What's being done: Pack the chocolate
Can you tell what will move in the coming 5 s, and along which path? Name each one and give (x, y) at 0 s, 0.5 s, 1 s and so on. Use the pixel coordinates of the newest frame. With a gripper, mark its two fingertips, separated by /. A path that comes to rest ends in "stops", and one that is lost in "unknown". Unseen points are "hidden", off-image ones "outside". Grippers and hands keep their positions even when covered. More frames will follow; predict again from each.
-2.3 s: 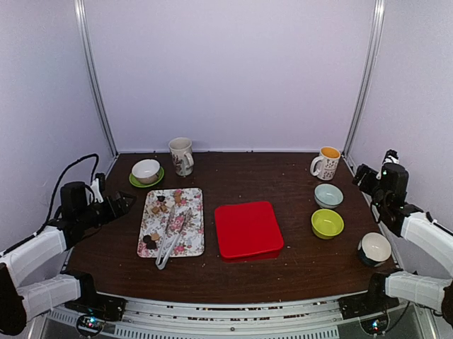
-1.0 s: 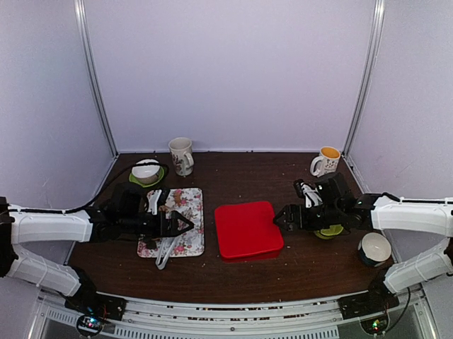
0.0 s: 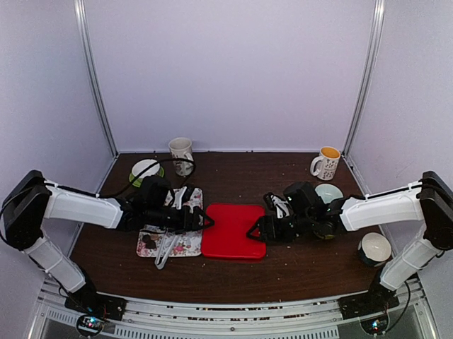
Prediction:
red tin lid: (234, 230) (236, 232) (236, 232) (236, 233) (236, 233) (236, 234) (236, 234) (236, 234) (234, 228) (234, 221) (234, 211)
robot's left gripper: (199, 226)/(213, 223) (204, 229)/(216, 226) (206, 228)/(217, 225) (205, 233)/(217, 230) (205, 229)/(217, 227) (200, 233)/(215, 232) (196, 250)/(210, 248) (204, 251)/(216, 248) (205, 251)/(214, 248) (203, 243)/(212, 241) (205, 233)/(213, 230)
robot's right gripper: (247, 235)/(264, 237) (252, 231)/(265, 233) (254, 230)/(270, 231) (253, 234)/(267, 236) (251, 228)/(263, 230) (258, 235)/(275, 237) (258, 255)/(272, 257) (253, 260)/(264, 264) (255, 255)/(260, 258) (256, 251)/(259, 252) (257, 241)/(260, 243)

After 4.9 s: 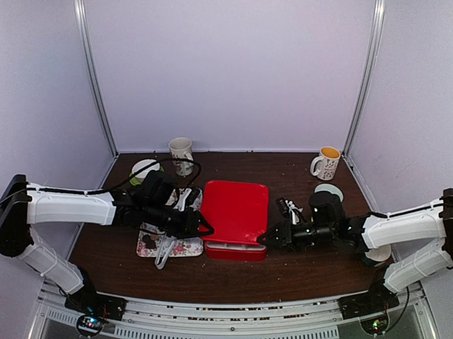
red tin lid: (234, 213) (235, 200) (222, 180) (213, 168) (237, 193) (248, 215) (247, 228) (245, 226) (244, 226) (252, 219) (272, 206)
robot's left gripper: (204, 234)/(213, 232) (210, 218)/(213, 216) (212, 201)/(214, 200) (198, 184)/(201, 186) (217, 216)/(218, 219) (234, 231)/(237, 240) (234, 238)/(241, 250) (198, 197)/(214, 208) (165, 190)/(183, 196) (159, 189)/(177, 195) (157, 187)/(175, 192)
robot's right gripper: (257, 241)/(260, 243) (256, 234)/(259, 237) (254, 207)/(260, 212) (257, 201)/(266, 203) (273, 192)/(284, 196) (274, 200)/(288, 202) (271, 211)/(284, 209) (265, 215)/(275, 212) (267, 218)/(274, 216) (273, 211)/(273, 211) (303, 193)/(303, 193)

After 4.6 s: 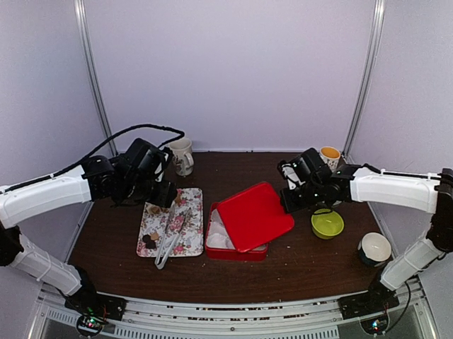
red tin lid: (255, 216) (278, 202) (277, 209) (284, 209) (287, 208) (291, 210) stops
robot's left gripper: (158, 188)/(176, 194) (158, 187)/(175, 192) (159, 189)/(177, 194) (161, 190)/(179, 195) (162, 188)/(180, 193) (160, 190)/(178, 195) (162, 193)/(181, 198) (163, 221)/(185, 227) (159, 230)/(185, 236) (160, 236)/(184, 243) (164, 237)/(185, 243)
robot's right gripper: (282, 202)/(282, 202) (304, 195)/(304, 195) (301, 206)/(303, 206) (284, 206)/(293, 205) (260, 209)/(270, 207) (265, 212)/(270, 211) (273, 213)/(278, 213) (297, 183)/(308, 181) (323, 176)/(350, 177) (335, 174)/(362, 175) (342, 179)/(368, 180)

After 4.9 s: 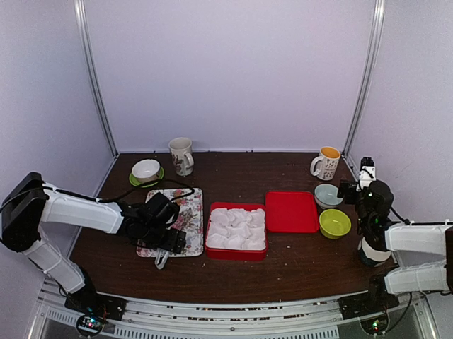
white-handled metal tongs: (171, 237) (174, 237) (166, 230) (157, 223) (148, 216) (155, 211) (157, 210) (157, 211) (157, 211) (156, 205) (162, 207)
white chocolate piece: hidden hidden hidden hidden (170, 203) (170, 203) (170, 203) (170, 203) (170, 202) (170, 193) (180, 195)
robot's left gripper: (163, 238)/(184, 244) (168, 237)/(184, 241) (164, 236)/(177, 240) (149, 223)/(163, 227) (143, 219)/(157, 221) (149, 211)/(164, 213) (151, 211)/(164, 215) (153, 212)/(166, 216) (155, 212)/(165, 215) (155, 205)/(164, 207) (159, 209)/(167, 211)

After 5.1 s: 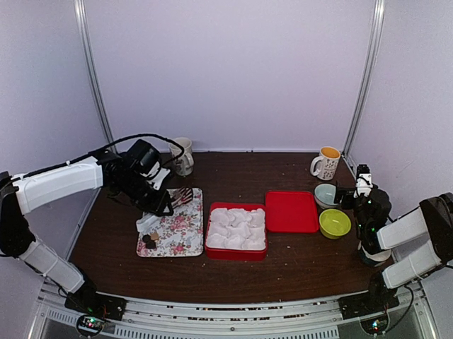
white-handled metal tongs: (164, 209) (201, 213) (227, 217) (231, 218) (232, 217) (223, 215) (203, 216) (183, 217) (165, 222) (151, 233) (139, 236)
white chocolate piece: (184, 197) (223, 201) (250, 206) (255, 208) (258, 212) stops
robot's left gripper: (164, 211)/(172, 213) (198, 212)/(205, 214) (226, 219)/(232, 221) (230, 223)/(237, 225) (232, 220)/(241, 223) (222, 210)/(231, 213) (193, 209)/(203, 211) (177, 216)/(188, 218) (166, 221)/(176, 223) (149, 235)/(160, 238) (135, 237)/(147, 240)

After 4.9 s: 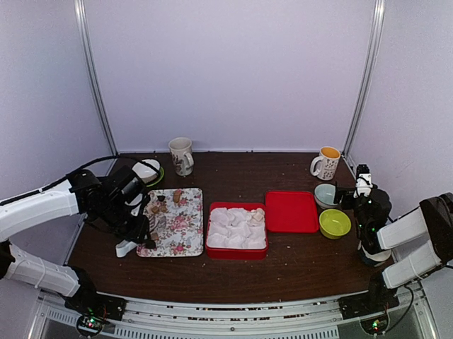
white-handled metal tongs: (141, 236) (134, 238) (128, 240) (129, 244) (130, 247) (131, 248) (133, 249) (133, 248) (132, 243) (142, 232) (168, 216)
dark chocolate piece: (151, 244) (151, 244) (151, 244) (151, 244) (151, 244) (151, 244) (151, 243) (151, 240) (151, 235) (164, 219) (190, 200)
robot's left gripper: (137, 237)/(150, 240) (130, 243)/(142, 246) (122, 244)/(135, 246) (121, 252)/(133, 253) (124, 251)/(138, 253) (126, 254)/(140, 256) (128, 255)/(142, 256) (129, 254)/(140, 255) (129, 247)/(139, 248) (140, 237)/(149, 237) (166, 220)/(174, 219)

